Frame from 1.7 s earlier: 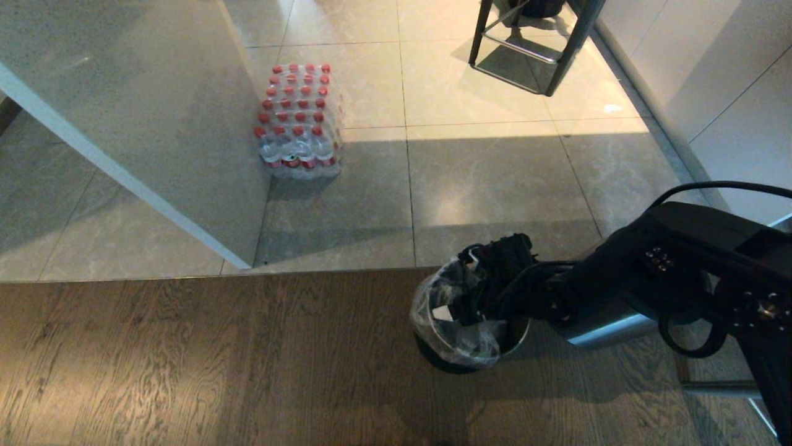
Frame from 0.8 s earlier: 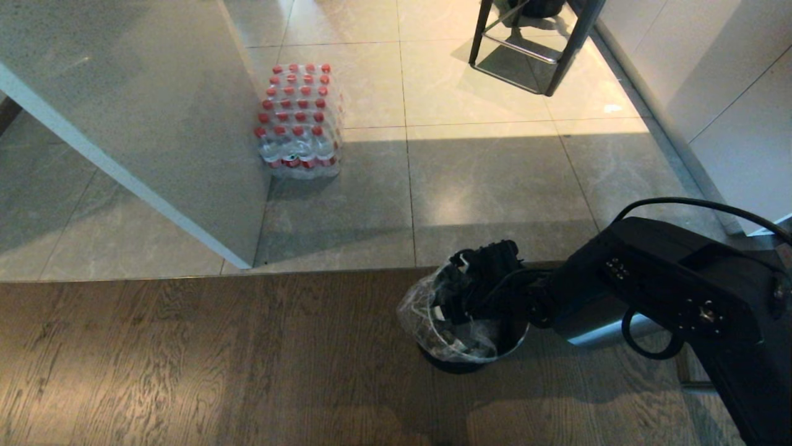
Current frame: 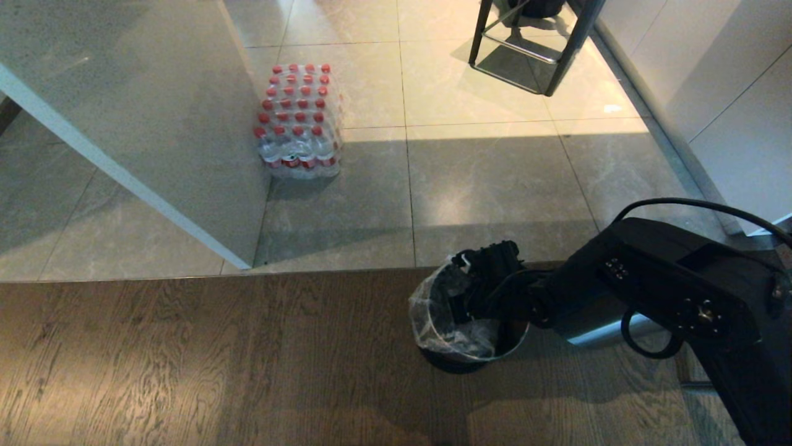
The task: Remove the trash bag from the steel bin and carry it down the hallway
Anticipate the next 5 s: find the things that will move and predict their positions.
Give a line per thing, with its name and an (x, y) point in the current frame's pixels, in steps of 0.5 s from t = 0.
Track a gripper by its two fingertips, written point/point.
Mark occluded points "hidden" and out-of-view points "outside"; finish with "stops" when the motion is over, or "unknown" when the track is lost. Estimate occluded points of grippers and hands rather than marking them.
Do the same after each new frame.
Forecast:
clear plastic trash bag: (460, 312) (469, 308) (481, 300) (499, 287) (531, 271) (589, 310) (650, 357) (699, 402) (703, 420) stops
robot's right gripper: (449, 298)/(450, 298) (461, 288)/(462, 288) (483, 281)/(484, 280) (500, 267)/(501, 266) (535, 239)/(537, 239) (606, 234)/(608, 234) (718, 271)/(720, 270) (779, 426)/(780, 425) outside outside outside

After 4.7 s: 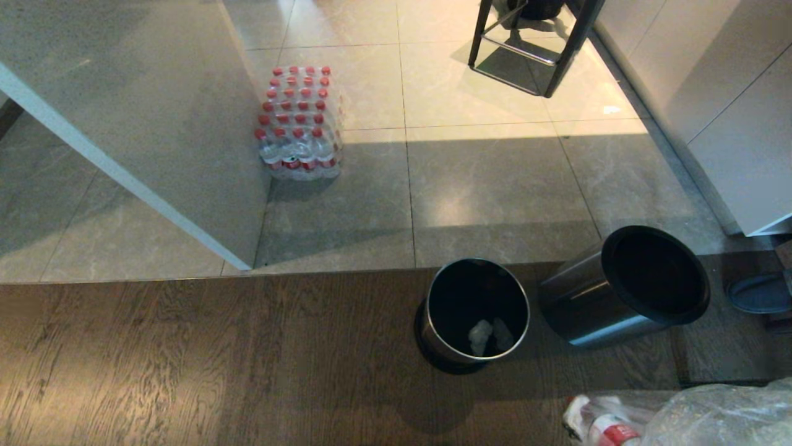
clear plastic trash bag: (695, 422) (700, 420) (705, 417) (704, 415) (702, 416) (703, 417) (704, 420) (709, 423) stops

